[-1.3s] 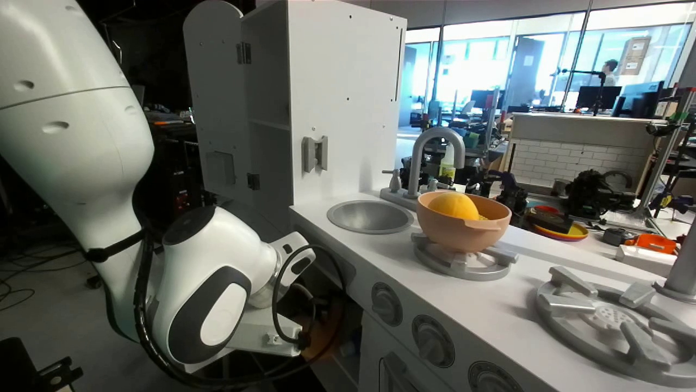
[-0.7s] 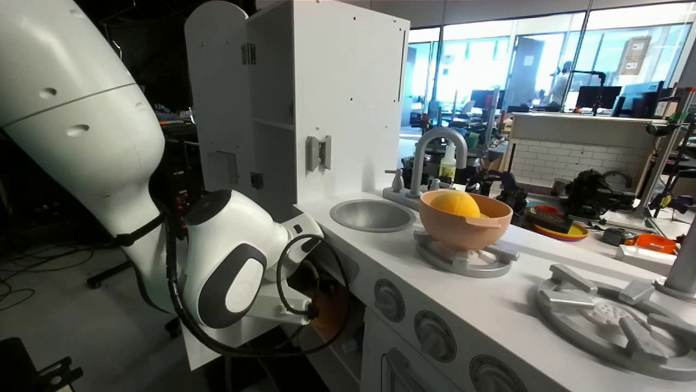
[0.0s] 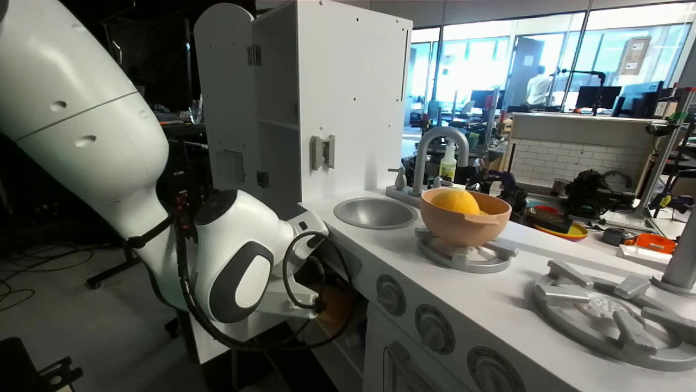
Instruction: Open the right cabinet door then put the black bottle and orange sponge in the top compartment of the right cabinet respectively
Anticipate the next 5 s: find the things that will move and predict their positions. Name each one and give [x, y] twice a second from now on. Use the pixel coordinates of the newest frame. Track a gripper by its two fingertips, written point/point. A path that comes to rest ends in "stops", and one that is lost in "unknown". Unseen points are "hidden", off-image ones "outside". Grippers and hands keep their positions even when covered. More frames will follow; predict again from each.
orange bowl: [335, 308] [339, 308] [346, 306] [346, 303] stops
gripper: [345, 287]/[326, 286] [356, 286]/[324, 287] [367, 290]/[337, 291] [371, 294]/[341, 295] [360, 303]/[329, 306] [348, 304]/[317, 307] [340, 311]/[306, 312] [328, 299]/[288, 303] [299, 269]/[250, 275] [268, 263]/[197, 265] [193, 186]/[111, 177]

